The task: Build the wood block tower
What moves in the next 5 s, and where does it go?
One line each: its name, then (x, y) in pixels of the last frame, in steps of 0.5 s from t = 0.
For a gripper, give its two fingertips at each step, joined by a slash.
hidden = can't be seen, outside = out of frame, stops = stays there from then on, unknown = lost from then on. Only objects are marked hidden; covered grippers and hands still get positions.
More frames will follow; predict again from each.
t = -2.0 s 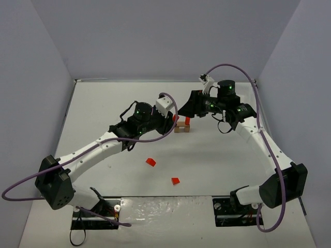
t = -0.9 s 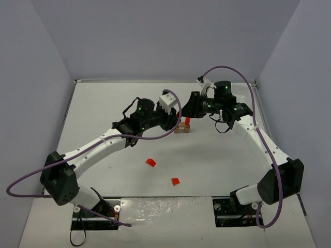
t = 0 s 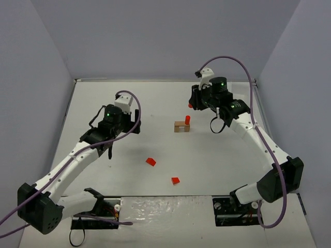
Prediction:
red cylinder block: (192, 104) (187, 112) stops
robot's left gripper: (126, 120)/(141, 123) (105, 131)/(123, 132) (104, 129)/(122, 130) stops
robot's right gripper: (189, 102)/(192, 101) (185, 110)/(188, 109) (187, 113)/(189, 112) stops

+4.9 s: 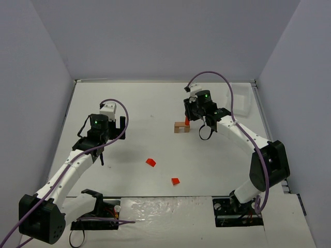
red angular block: (151, 162) (151, 162) (151, 162) (151, 162) (151, 162) (151, 162) (151, 162) (151, 162) (151, 162) hidden (152, 156)
robot's left gripper: (105, 127)/(124, 129) (106, 127)/(124, 129) (106, 127)/(124, 129) (106, 127)/(124, 129) (107, 127)/(125, 129) (128, 139)/(143, 144) (142, 151)/(153, 153) (153, 157)/(163, 161) (152, 156)/(158, 162) (149, 160)/(153, 167) (151, 158)/(155, 164)
robot's right gripper: (186, 114)/(188, 113) (186, 114)/(188, 113) (185, 114)/(189, 112) (185, 114)/(190, 112) (182, 114)/(193, 109) (196, 100)/(210, 97) (201, 108)/(215, 106) (206, 111)/(221, 109) (208, 111)/(222, 110) stops

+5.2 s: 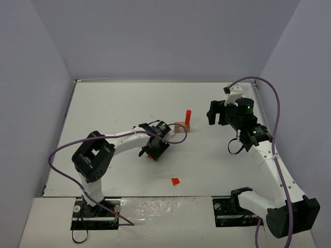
red angular block: (152, 156) (149, 148) (148, 147) (149, 146) (152, 144) (155, 122) (158, 113) (160, 113) hidden hidden (152, 129)
robot's left gripper: (152, 156)/(156, 159) (147, 148)/(155, 150) (148, 143)/(154, 149) (148, 146)/(152, 151) (150, 144)/(152, 146) (153, 120)/(155, 123) (157, 115)/(159, 118) (157, 113)/(159, 116) (158, 113)/(160, 117) (151, 115)/(158, 125) (116, 125)/(128, 129)
robot's right gripper: (207, 114)/(222, 111) (207, 114)/(221, 111) (206, 114)/(220, 112) (205, 116)/(219, 112) (203, 116)/(217, 112) (190, 104)/(200, 103) (166, 107)/(173, 107) (156, 113)/(161, 113) (156, 115)/(158, 114) (156, 116)/(157, 116) (149, 137)/(150, 135)

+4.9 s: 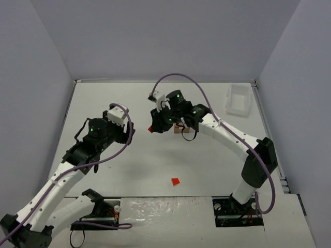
red angular block: (152, 129) hidden hidden (152, 156) (152, 156) (152, 156) (152, 156) (147, 152) (139, 144) (143, 141) (144, 141)
robot's left gripper: (123, 124)/(135, 130) (104, 134)/(118, 135) (102, 136)/(116, 138) (115, 137)/(127, 140) (142, 141)/(153, 147) (149, 149)/(160, 153) (145, 155)/(157, 158) (142, 151)/(145, 151) (139, 146)/(142, 145) (143, 142)/(151, 134) (130, 122)/(142, 121)
robot's right gripper: (151, 130)/(152, 129) (149, 154)/(149, 153) (152, 160)/(152, 155) (159, 145)/(166, 132) (193, 115)/(211, 108) (208, 112)/(230, 110) (209, 113)/(230, 111) stops

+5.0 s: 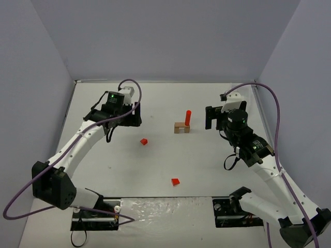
red angular block: (144, 141) (144, 141) (144, 141) (144, 141) hidden hidden (140, 132) stops
robot's left gripper: (130, 121)/(141, 122) (139, 127)/(143, 138) (141, 133)/(143, 143) (144, 134)/(146, 144) (146, 132)/(148, 138) (144, 130)/(146, 132) (141, 132)/(144, 132) (138, 124)/(148, 125) (135, 123)/(141, 130) (138, 129)/(143, 137) (140, 131)/(144, 137)

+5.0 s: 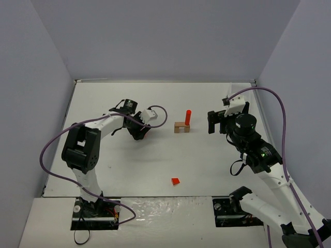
red angular block: (142, 133) (142, 133) (142, 132) (142, 132) (146, 126) (166, 114) (173, 115) (176, 118) (177, 119) stops
robot's left gripper: (140, 132)/(144, 138) (141, 129)/(144, 134) (142, 130)/(145, 134) (144, 131)/(145, 133) (147, 128)/(148, 130) (168, 111)/(169, 114) (175, 115)/(175, 118) (179, 118)/(179, 121) (180, 119)/(180, 122) stops
robot's right gripper: (208, 117)/(229, 111) (208, 117)/(229, 112) (208, 117)/(229, 112) (208, 117)/(229, 112) (208, 117)/(229, 112) (212, 117)/(234, 112) (220, 116)/(240, 116) (216, 118)/(235, 118) (216, 121)/(234, 120) stops

